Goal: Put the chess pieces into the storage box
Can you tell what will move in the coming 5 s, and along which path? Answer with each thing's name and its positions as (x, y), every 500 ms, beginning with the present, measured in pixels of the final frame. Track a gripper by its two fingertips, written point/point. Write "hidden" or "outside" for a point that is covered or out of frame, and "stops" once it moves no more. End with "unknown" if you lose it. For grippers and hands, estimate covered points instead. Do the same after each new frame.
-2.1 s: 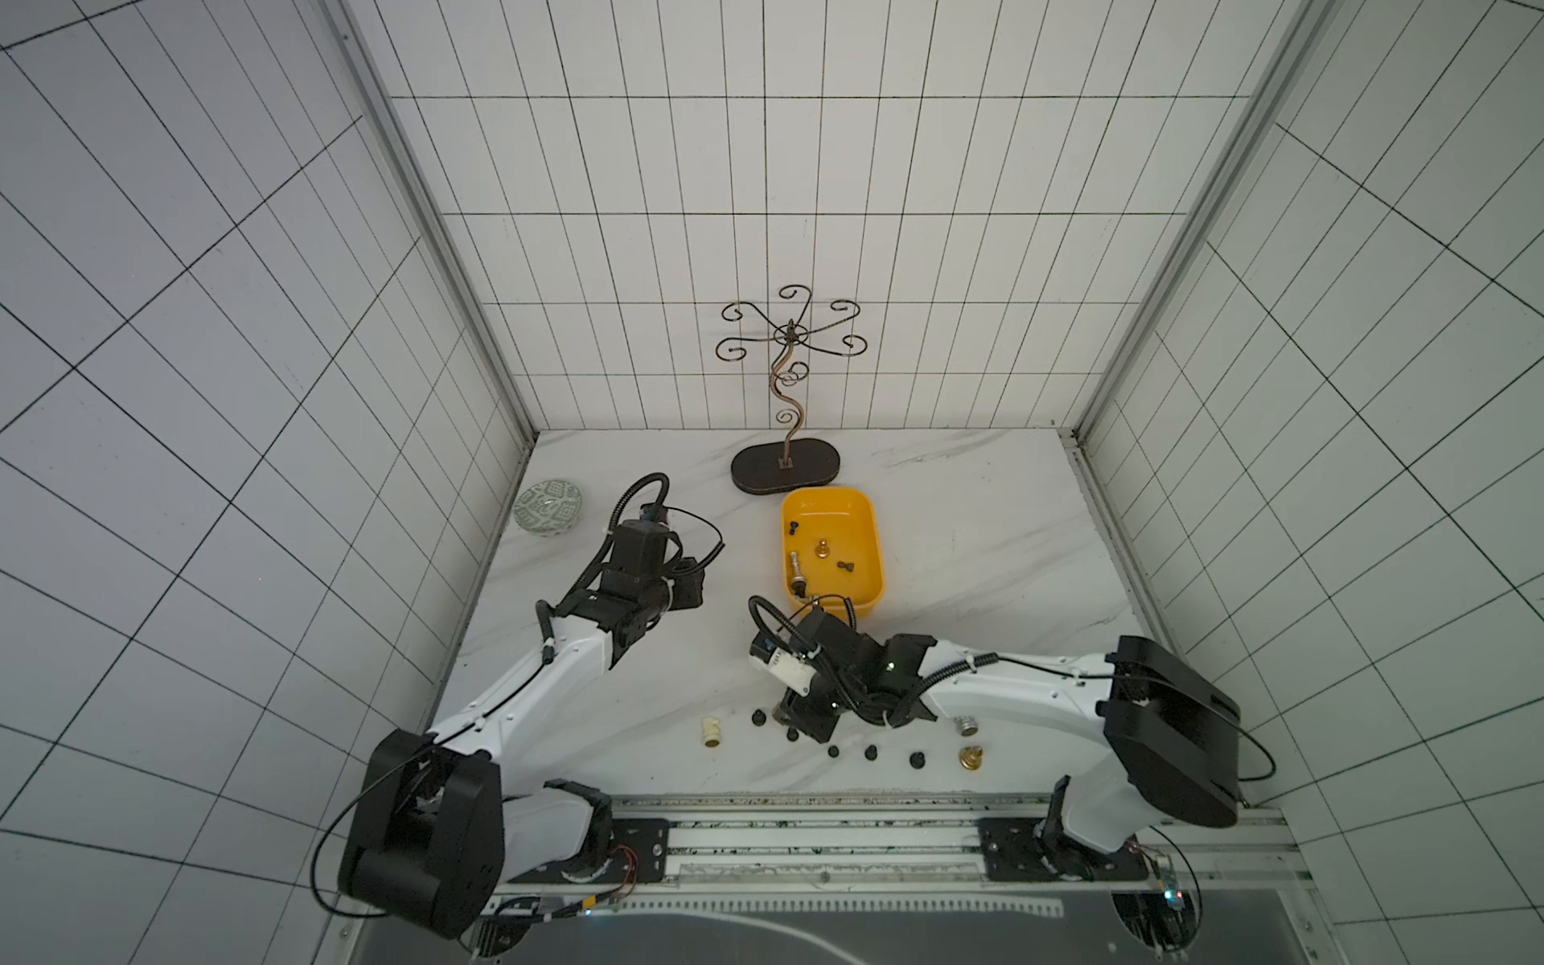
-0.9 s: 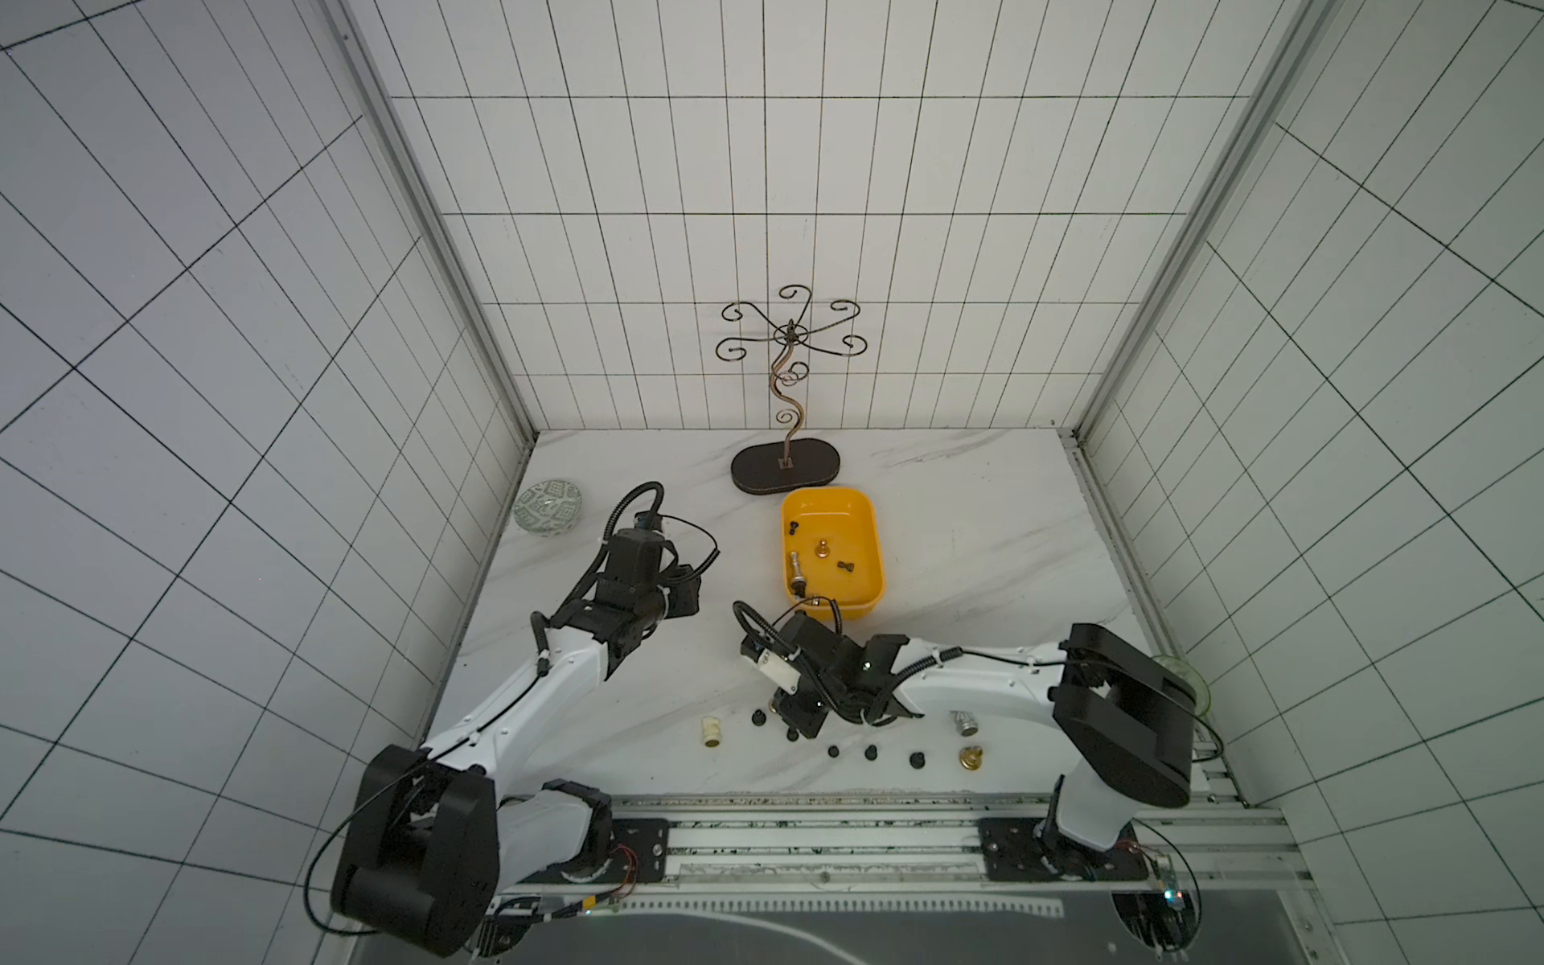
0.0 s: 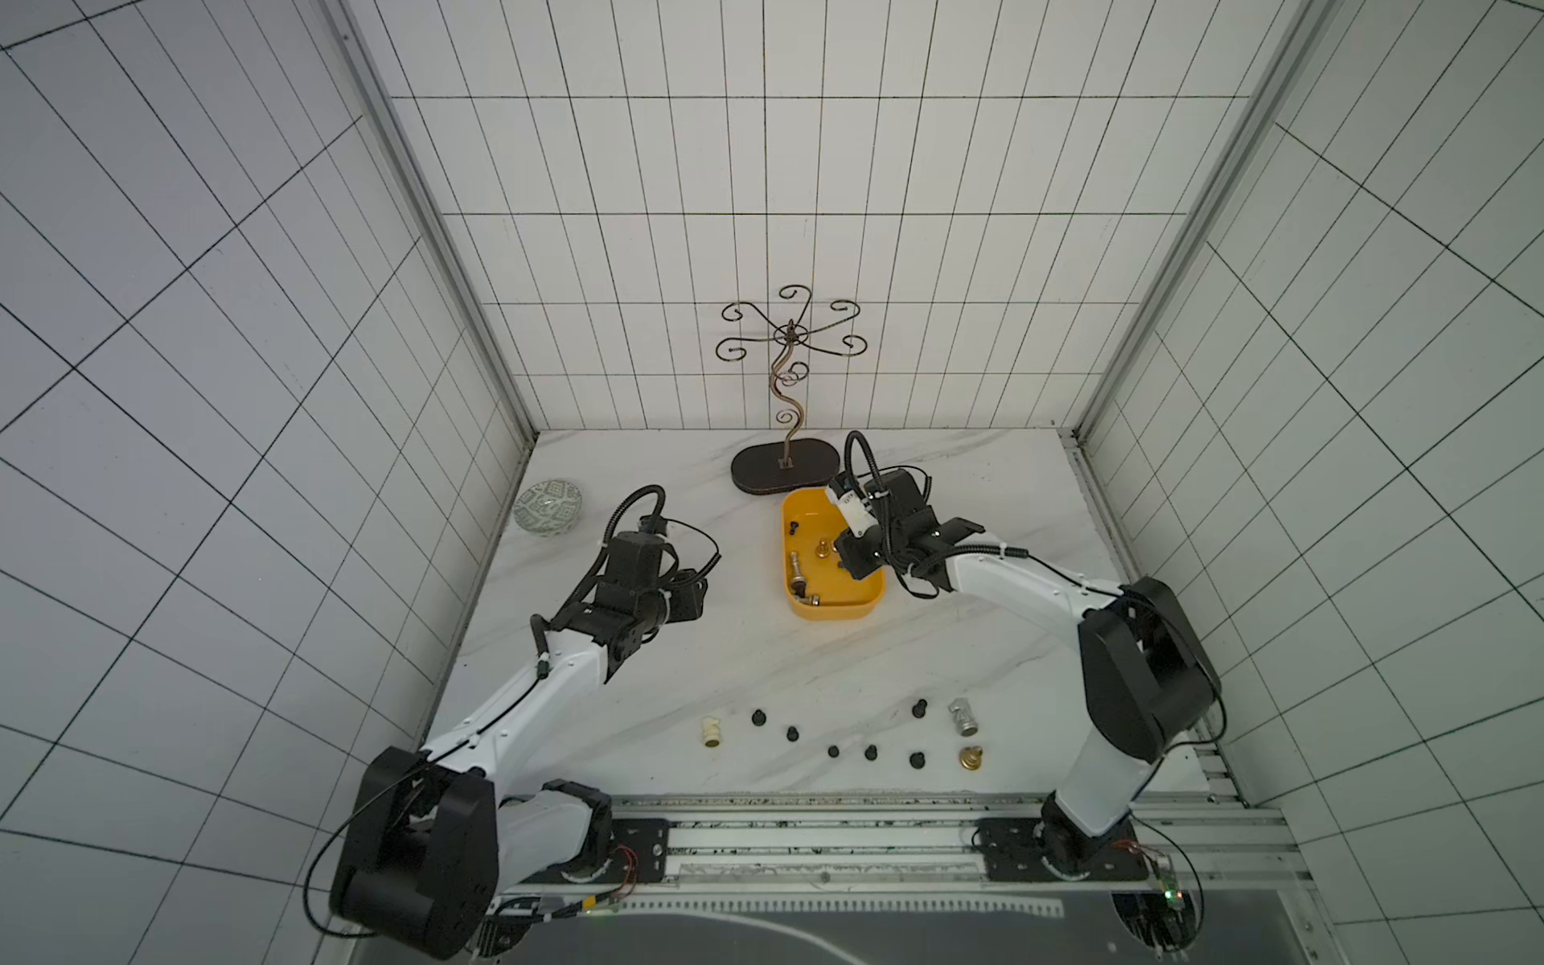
left gripper: (702, 581)/(700, 606) (704, 591)/(697, 615) (724, 617)/(714, 643) (744, 643)/(732, 670) (764, 673)/(750, 702) (772, 702)/(759, 726) (767, 714)/(757, 731) (778, 701)/(771, 715) (804, 632)/(797, 646) (832, 541)/(825, 556) (840, 545)/(832, 561)
right gripper: (842, 560)/(842, 548) (842, 555)/(837, 536) (854, 560)/(847, 541) (866, 565)/(858, 546) (879, 577)/(870, 557) (888, 594)/(878, 575) (888, 596)/(878, 577) (889, 597)/(880, 578) (894, 598)/(884, 579) (901, 600)/(892, 580) (907, 606)/(898, 586)

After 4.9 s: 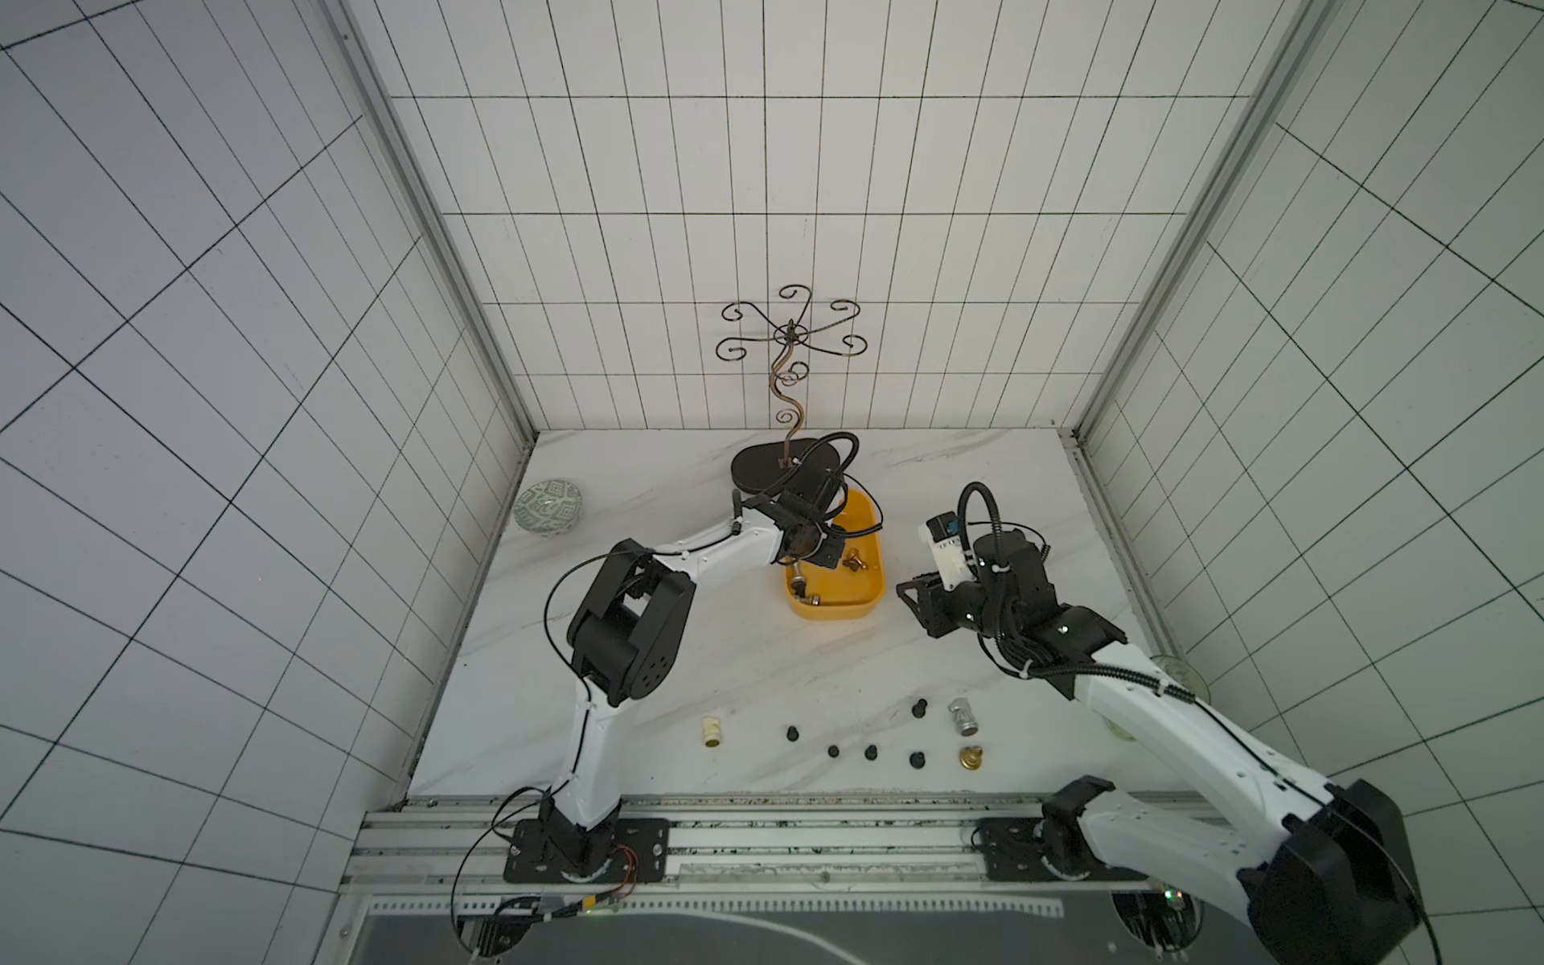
black chess piece: (791, 733) (791, 733) (791, 733) (791, 733) (791, 733) (791, 733) (791, 733) (791, 733) (801, 690) (827, 576) (825, 572)
left gripper: (839, 545)/(832, 560) (839, 536)/(827, 560) (807, 545)/(798, 572) (747, 598)/(740, 624) (721, 625)/(717, 651) stops
right gripper: (907, 606)/(898, 586) (907, 606)/(898, 586) (906, 607)/(896, 588) (879, 631)/(874, 612) (808, 692)/(818, 673) (789, 739)/(801, 720) (789, 740)/(798, 724) (789, 738)/(796, 726) (799, 695)/(805, 683) (825, 580)/(830, 568) (822, 574)/(827, 561)

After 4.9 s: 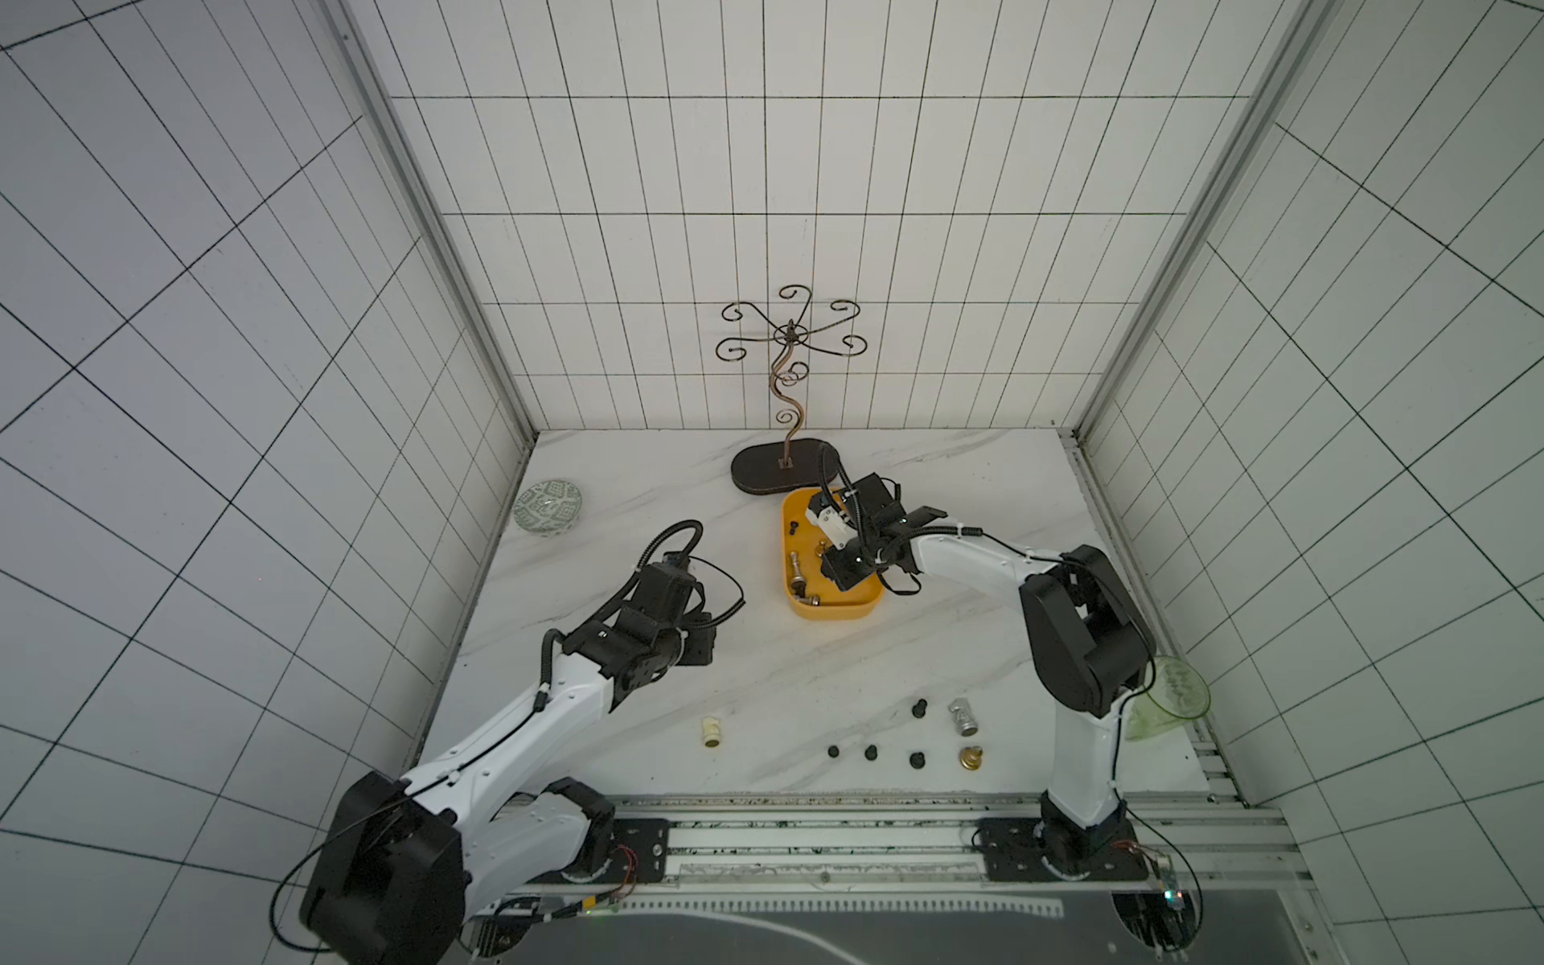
black chess piece: (832, 750) (832, 750) (832, 750) (832, 750) hidden hidden hidden hidden hidden hidden (794, 536)
left gripper: (714, 632)/(707, 659) (717, 632)/(709, 661) (755, 657)/(740, 687) (814, 703)/(790, 733) (845, 743)/(821, 767) (842, 748)/(828, 764) (840, 741)/(831, 754) (853, 643)/(841, 658) (842, 533)/(834, 547) (839, 531)/(830, 545) (830, 509)/(818, 533)
right gripper: (823, 574)/(827, 562) (820, 574)/(825, 555) (860, 561)/(858, 541) (919, 578)/(909, 556) (930, 585)/(920, 564) stops

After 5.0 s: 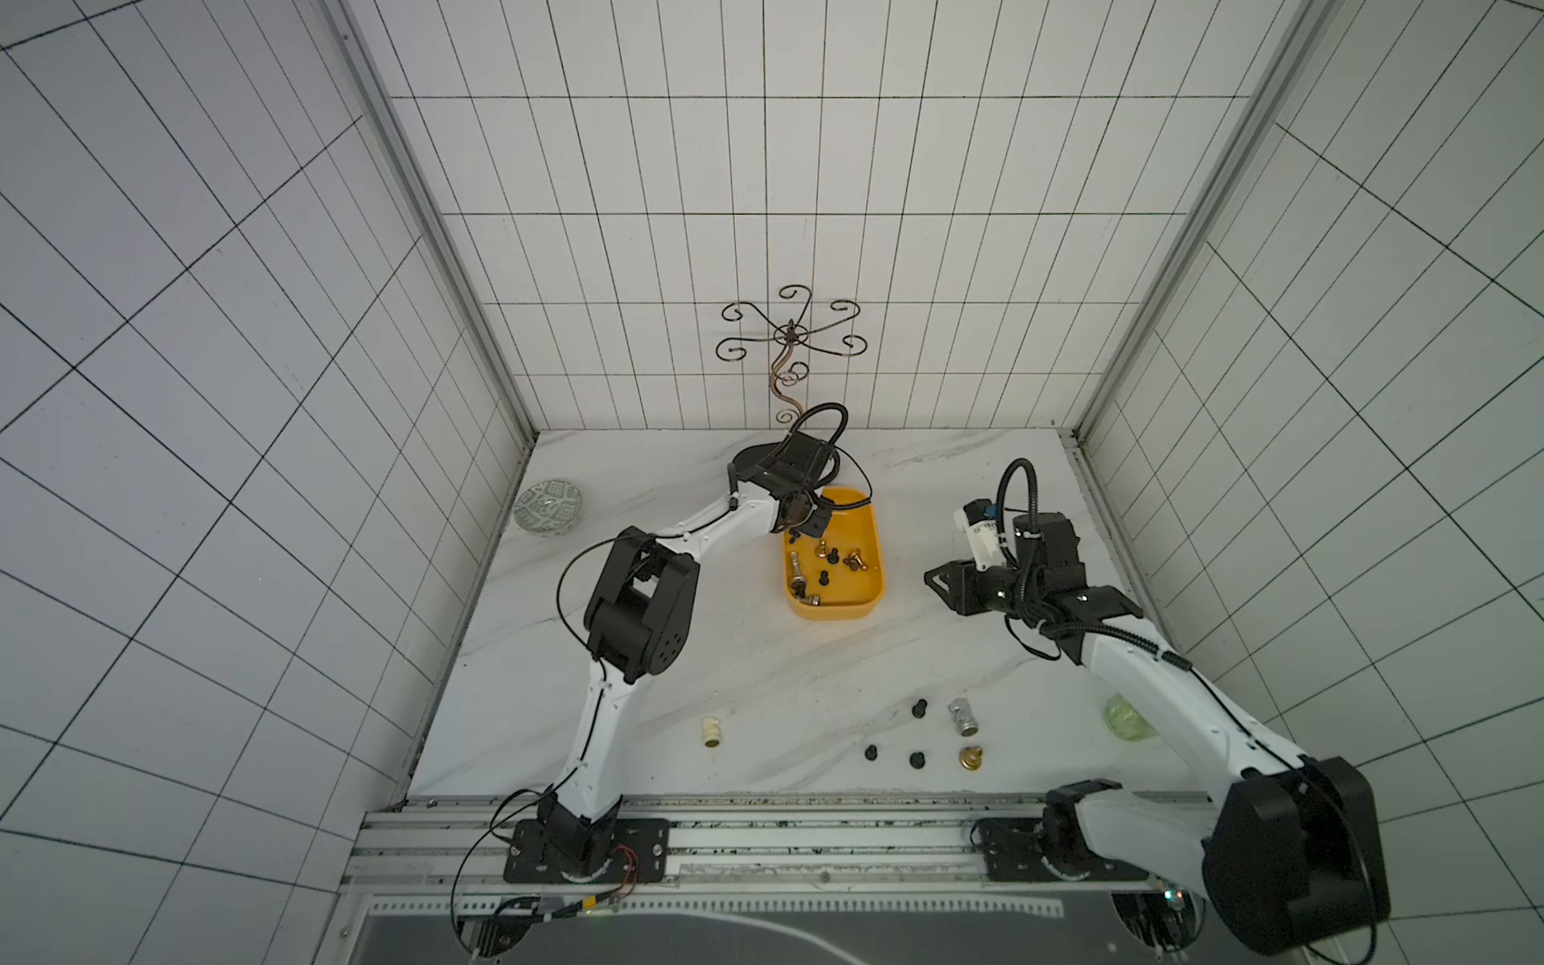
black chess piece: (871, 753) (871, 753) (871, 753) hidden hidden hidden hidden hidden (854, 536) stops
left gripper: (830, 509)/(818, 533) (787, 502)/(777, 526) (755, 565)/(745, 591) (753, 582)/(742, 611) (755, 587)/(743, 616) (755, 588)/(742, 617) (752, 588)/(740, 616) (751, 592)/(739, 621) (754, 595)/(740, 624) (767, 602)/(751, 633) (826, 633)/(803, 663)
right gripper: (934, 593)/(924, 572) (864, 644)/(871, 625) (856, 733)/(859, 709) (865, 759)/(867, 739) (864, 759)/(867, 744) (864, 737)/(866, 724) (869, 644)/(868, 631) (853, 543)/(851, 530) (841, 533)/(838, 517) (846, 510)/(841, 491) (890, 512)/(882, 492)

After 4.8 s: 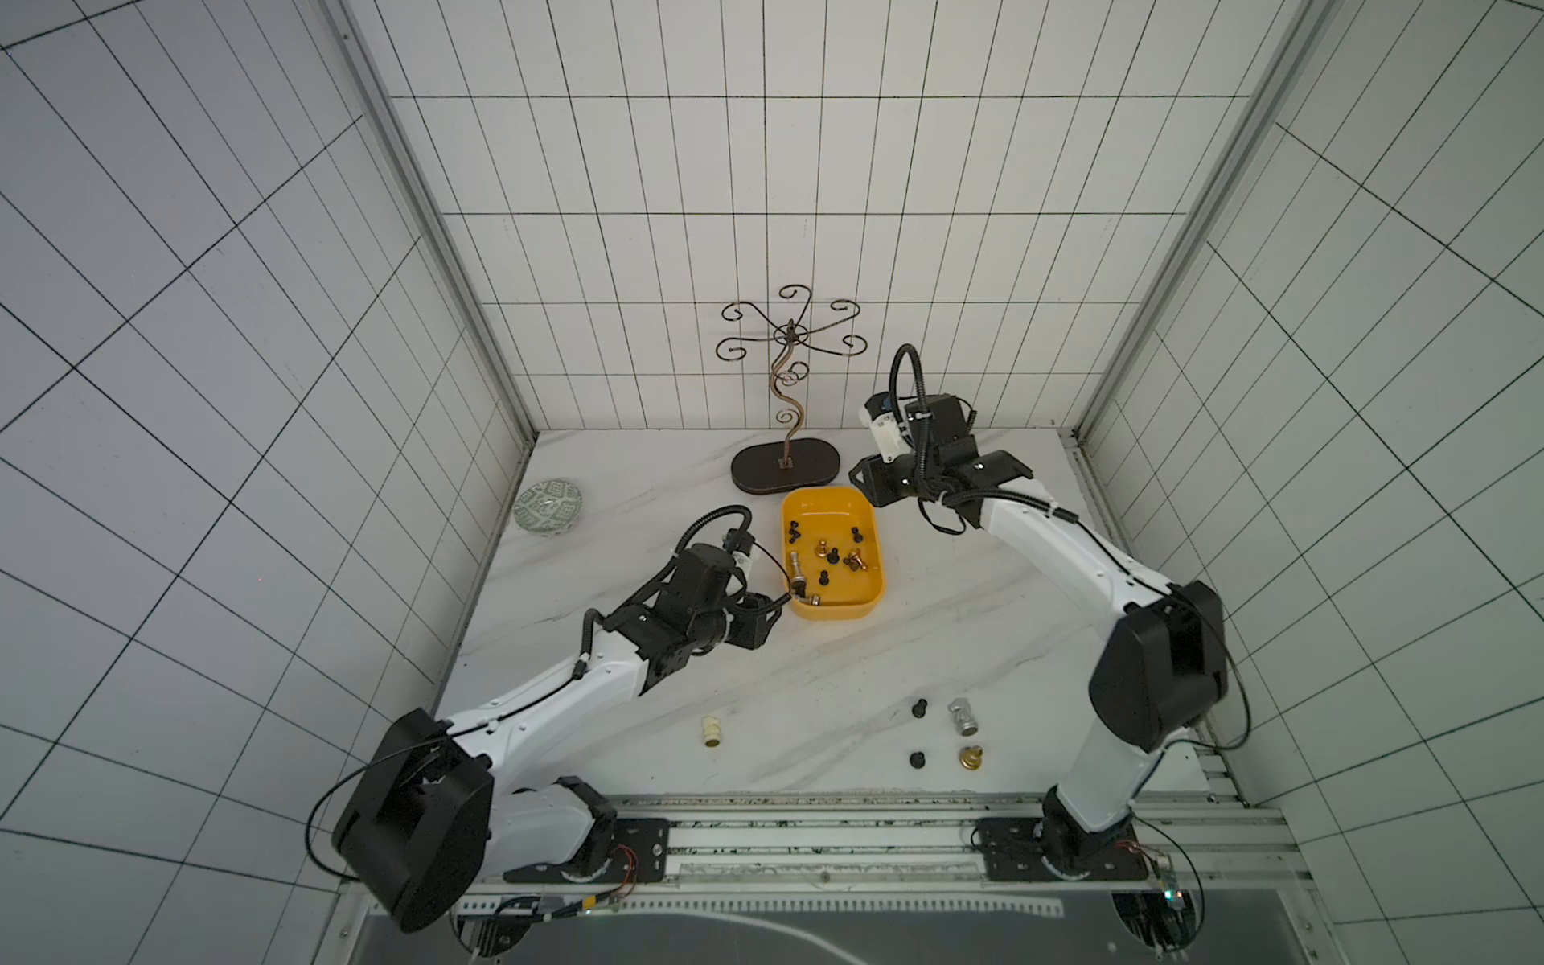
black chess piece: (919, 707) (919, 707) (919, 707) hidden hidden hidden hidden (806, 562) stops
left gripper: (782, 608)/(760, 642) (876, 661)/(853, 687) (934, 692)/(910, 714) (930, 699)/(911, 718) (927, 702)/(913, 717) (893, 635)/(881, 650) (840, 542)/(830, 558) (830, 532)/(814, 552) (826, 527)/(811, 551) (806, 547)/(790, 572) (791, 565)/(774, 592)
right gripper: (859, 490)/(852, 470) (927, 539)/(918, 518) (965, 565)/(955, 543) (965, 565)/(955, 543) (965, 567)/(955, 546) (965, 569)/(955, 548) (965, 571)/(955, 549) (967, 578)/(957, 556) (973, 589)/(964, 567) (959, 653)/(953, 630) (950, 713)/(945, 689)

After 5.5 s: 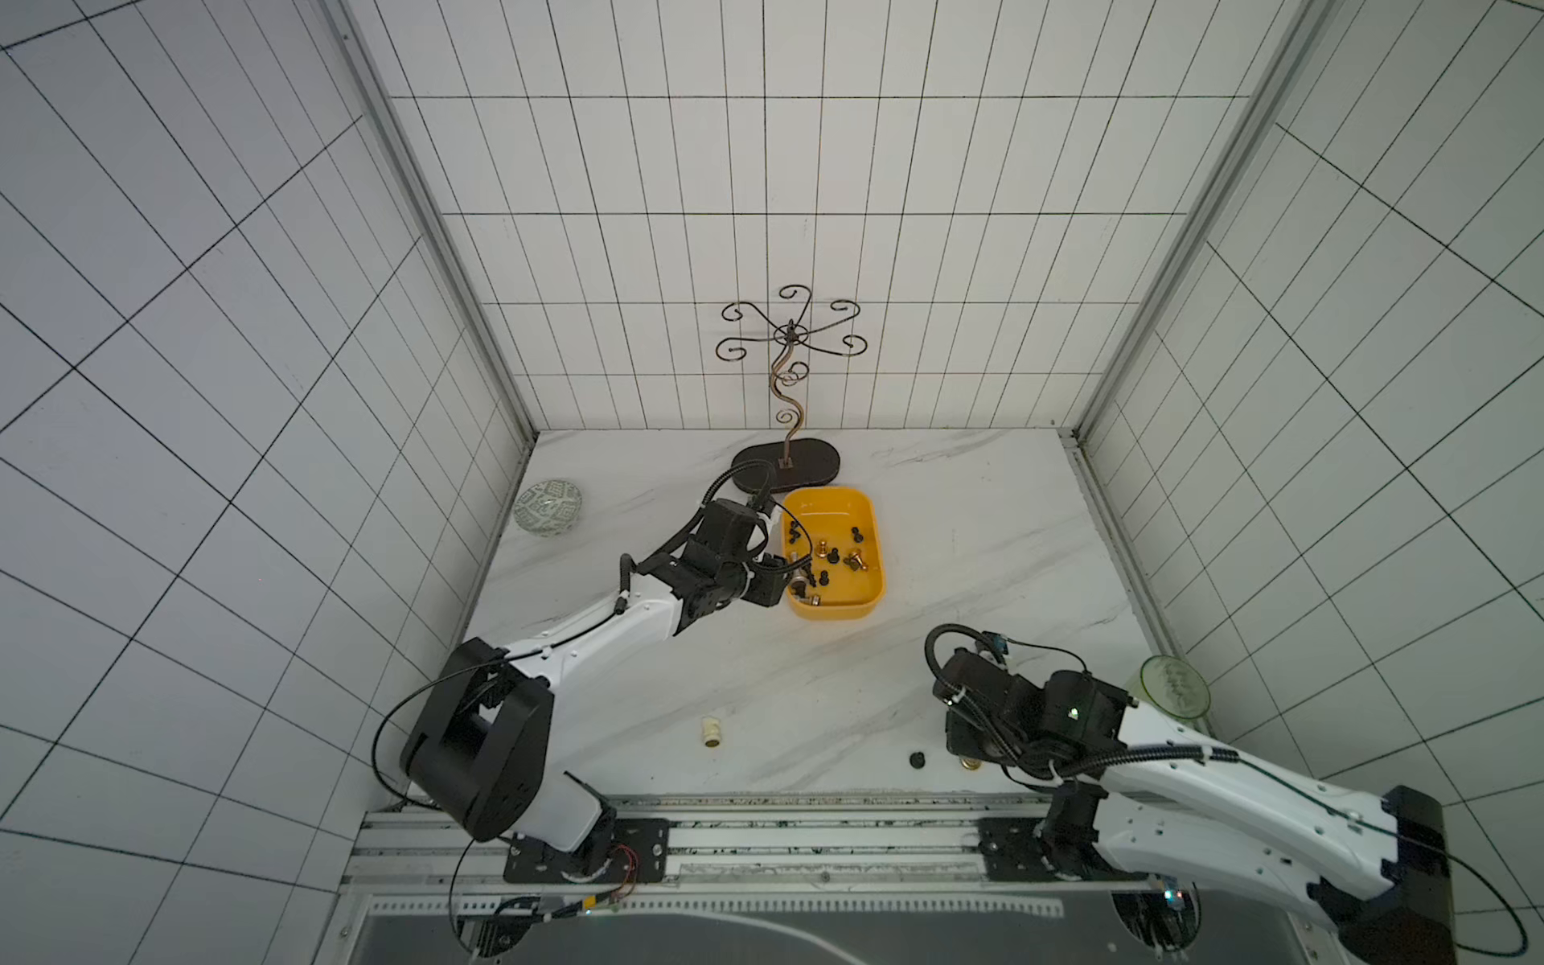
black chess piece: (917, 760) (917, 760) (917, 760) (917, 760) hidden hidden hidden hidden (837, 529) stops
left gripper: (791, 572)/(774, 601) (796, 584)/(777, 615) (795, 590)/(774, 621) (793, 595)/(771, 626) (791, 598)/(770, 630) (789, 594)/(768, 626) (783, 595)/(761, 627) (778, 601)/(756, 632) (770, 608)/(749, 639) (747, 629)/(732, 659) (726, 673)/(719, 700)
right gripper: (953, 745)/(950, 721) (950, 748)/(948, 726) (928, 755)/(925, 734) (914, 762)/(913, 742) (914, 765)/(914, 751) (889, 622)/(889, 610) (854, 542)/(854, 530) (841, 531)/(840, 515) (837, 522)/(834, 503) (852, 504)/(847, 484) (881, 569)/(876, 550)

